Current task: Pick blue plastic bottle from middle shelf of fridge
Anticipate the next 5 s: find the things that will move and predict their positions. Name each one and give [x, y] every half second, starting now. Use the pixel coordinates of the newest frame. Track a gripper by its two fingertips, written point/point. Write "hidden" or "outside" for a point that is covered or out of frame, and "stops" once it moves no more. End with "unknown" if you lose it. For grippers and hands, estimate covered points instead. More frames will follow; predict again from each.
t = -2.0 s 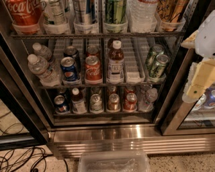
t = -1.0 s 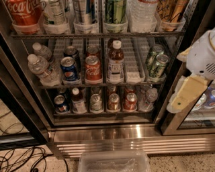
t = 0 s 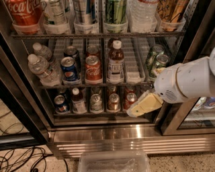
robot gripper: [129, 115]/[154, 71] [128, 110]/[154, 68] [125, 109]/[154, 69] [120, 105]/[153, 68] [112, 97]/[148, 62] [104, 89]/[143, 57] [98, 86]/[138, 56] [101, 83]/[135, 59] [103, 78]/[131, 62] [105, 74]/[130, 63] [105, 72]/[131, 62]

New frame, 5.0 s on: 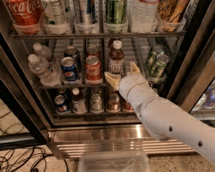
tea bottle with white cap and blue label: [116, 62] [116, 62] [116, 62] [116, 62] [116, 62] [116, 62] [116, 62] [117, 58] [119, 55] [116, 54] [104, 51]
tea bottle with white cap and blue label: [114, 50] [114, 50] [114, 50] [114, 50] [114, 50] [114, 50] [114, 50] [114, 50] [114, 53] hidden [116, 62]
robot gripper: [105, 72]/[131, 62] [104, 71]/[130, 61] [103, 69]/[130, 60] [104, 68]/[128, 59] [105, 67]/[125, 60] [105, 67]/[124, 60] [105, 67]/[124, 60] [107, 62]/[126, 55] [109, 59]/[129, 51] [103, 59]/[124, 52] [91, 58]/[111, 51]

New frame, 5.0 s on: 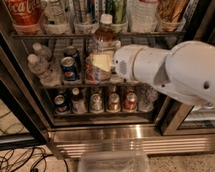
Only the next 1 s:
tea bottle with white cap and blue label: [104, 51] [110, 57] [107, 61]
robot gripper: [91, 58]/[111, 51] [98, 63]/[115, 56] [95, 68]/[113, 60]

